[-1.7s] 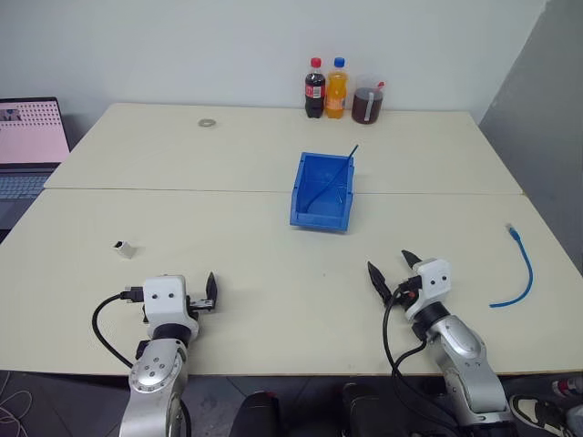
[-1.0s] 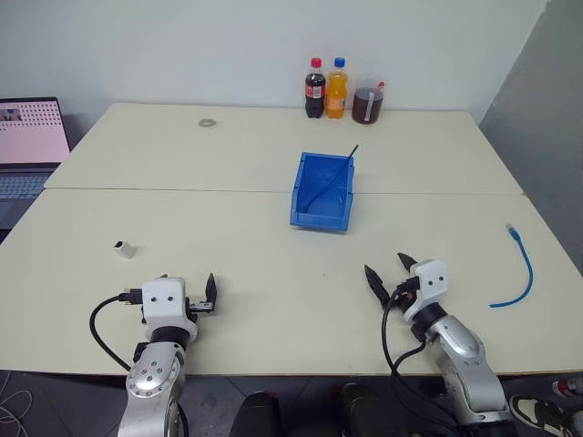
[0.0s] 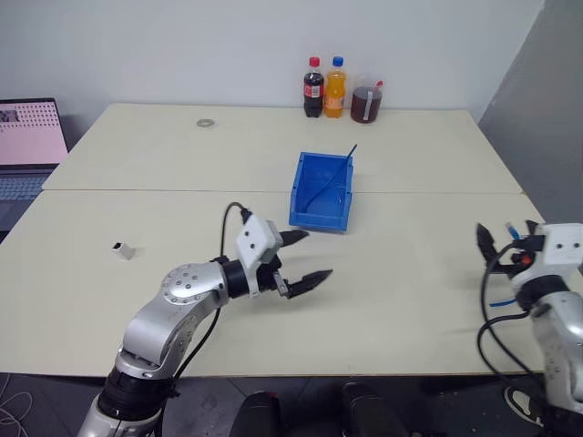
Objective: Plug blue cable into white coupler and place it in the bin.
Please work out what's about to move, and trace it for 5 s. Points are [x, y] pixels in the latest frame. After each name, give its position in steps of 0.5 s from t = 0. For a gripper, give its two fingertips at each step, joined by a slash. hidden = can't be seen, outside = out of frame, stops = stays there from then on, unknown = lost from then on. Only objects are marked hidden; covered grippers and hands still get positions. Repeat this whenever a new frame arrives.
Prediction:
blue network cable: [526, 269] [524, 268] [520, 270] [497, 273] [391, 269] [323, 271] [322, 275] [322, 275] [323, 275] [334, 269] [362, 240]
left gripper: [310, 234]/[332, 270] [326, 249]/[341, 291] [334, 257]/[344, 301] [323, 255]/[333, 297] [262, 263]/[277, 298] [220, 269]/[238, 300] [228, 265]/[245, 296] [247, 260]/[259, 286] [260, 265]/[266, 280] [273, 271]/[276, 277] [291, 250]/[294, 256]
right gripper: [477, 222]/[527, 220] [498, 248]/[524, 249] [510, 267]/[520, 267] [493, 269]/[496, 266] [384, 262]/[386, 259] [312, 267]/[314, 257] [313, 288]/[314, 260] [322, 298]/[323, 258] [320, 290]/[326, 250] [320, 291]/[329, 253] [318, 291]/[333, 262]

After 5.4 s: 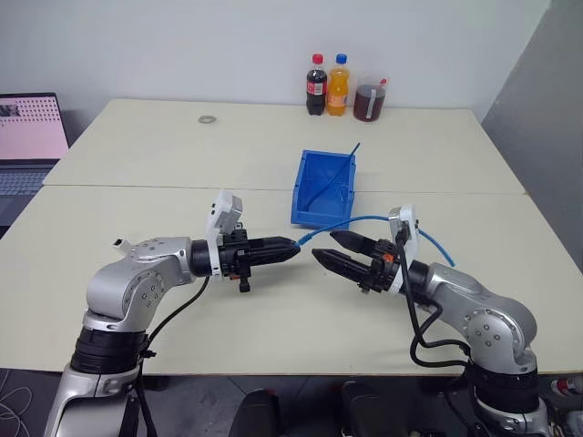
blue network cable: [376, 226] [394, 217] [393, 218] [393, 219] [391, 220] stops
left gripper: [298, 243]/[301, 249] [305, 238]/[308, 246] [305, 235]/[311, 247] [306, 234]/[314, 249] [290, 234]/[304, 252] [217, 245]/[241, 247] [144, 257]/[178, 242] [108, 260]/[147, 238] [109, 257]/[142, 235] [113, 254]/[133, 241] [132, 245]/[145, 238]
right gripper: [312, 250]/[330, 233] [300, 239]/[318, 227] [301, 239]/[312, 227] [303, 237]/[309, 230] [303, 237]/[306, 233] [304, 240]/[307, 236] [306, 244]/[308, 239] stops

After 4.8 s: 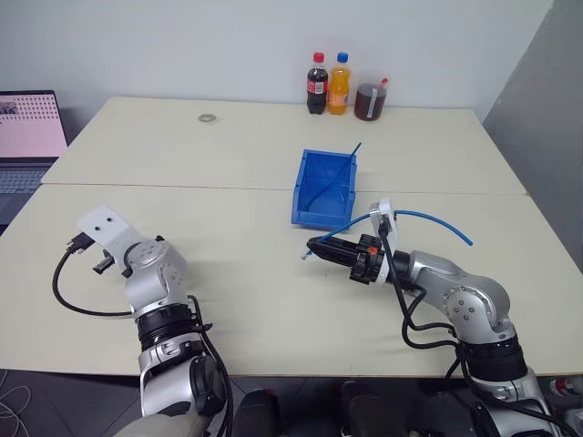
blue network cable: [387, 222] [394, 227] [414, 240] [398, 245] [365, 257] [359, 263] [358, 269] [357, 273] [358, 273] [353, 275] [353, 278]
white coupler: hidden hidden [268, 290] [281, 300] [283, 300] stops
left gripper: [117, 253]/[129, 244] [155, 233]/[168, 229] [268, 280]/[272, 296] [284, 291]/[283, 307] [286, 291]/[285, 307] stops
right gripper: [306, 245]/[309, 240] [311, 249]/[314, 244] [325, 266]/[329, 259] [310, 270]/[312, 263] [284, 286]/[287, 278] [283, 289]/[286, 280] [283, 291]/[286, 283] [281, 294]/[284, 286] [283, 293]/[286, 285] [280, 296]/[282, 288] [282, 299]/[285, 290]

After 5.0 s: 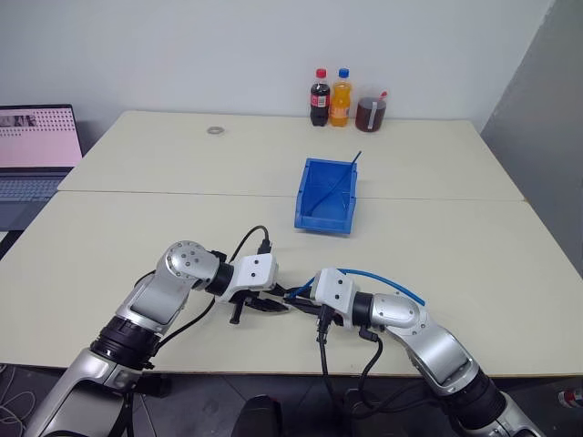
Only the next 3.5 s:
blue network cable: [353, 278] [348, 275] [343, 272] [336, 269] [346, 269] [390, 199] [388, 162] [364, 164]
white coupler: [284, 305] [282, 306] [281, 307] [278, 308] [281, 306] [309, 234] [319, 197] [312, 198]
left gripper: [288, 294]/[289, 310] [286, 295]/[287, 310] [283, 295]/[285, 310] [282, 296]/[284, 311] [282, 294]/[283, 318] [266, 226]/[280, 256] [268, 183]/[288, 218] [274, 175]/[295, 210]
right gripper: [282, 299]/[285, 290] [280, 299]/[283, 291] [277, 300]/[281, 291] [274, 300]/[278, 291] [280, 299]/[283, 290] [314, 224]/[316, 217] [323, 182]/[326, 177] [320, 178]/[323, 173]

